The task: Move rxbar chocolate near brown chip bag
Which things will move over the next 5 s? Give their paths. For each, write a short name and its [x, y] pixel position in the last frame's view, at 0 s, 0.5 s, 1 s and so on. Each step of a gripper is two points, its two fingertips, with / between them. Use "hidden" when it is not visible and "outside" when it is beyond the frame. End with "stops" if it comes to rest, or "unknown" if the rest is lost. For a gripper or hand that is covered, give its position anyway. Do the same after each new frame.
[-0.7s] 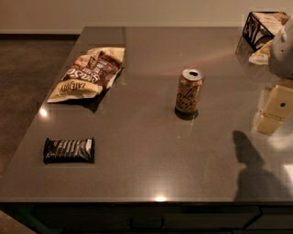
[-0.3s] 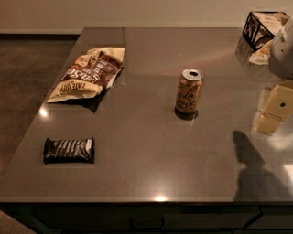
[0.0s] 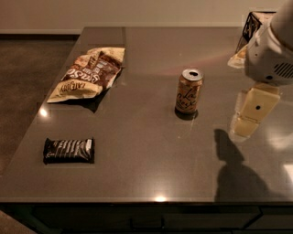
black rxbar chocolate bar: [69, 151] [69, 151] [69, 151] [69, 151] [69, 151] [69, 151] [69, 151] [69, 151] [69, 151] [72, 145] [82, 128]
robot gripper: [236, 139]/[229, 64] [194, 148]/[189, 74] [157, 159]/[155, 85] [122, 171]/[124, 96] [104, 178]/[108, 102] [93, 181]/[98, 106] [82, 185]/[89, 110] [80, 179]/[85, 119] [79, 170]/[82, 132] [82, 158]/[84, 138] [92, 140]/[94, 122]

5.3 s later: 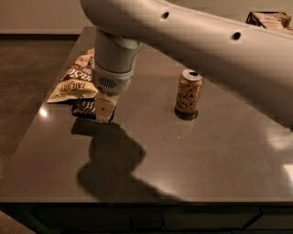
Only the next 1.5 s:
black rxbar chocolate bar: [93, 110] [104, 99] [109, 99] [110, 103]
robot gripper: [102, 122]/[104, 105] [111, 112]/[114, 95] [114, 110]/[117, 93] [114, 111]/[116, 95]

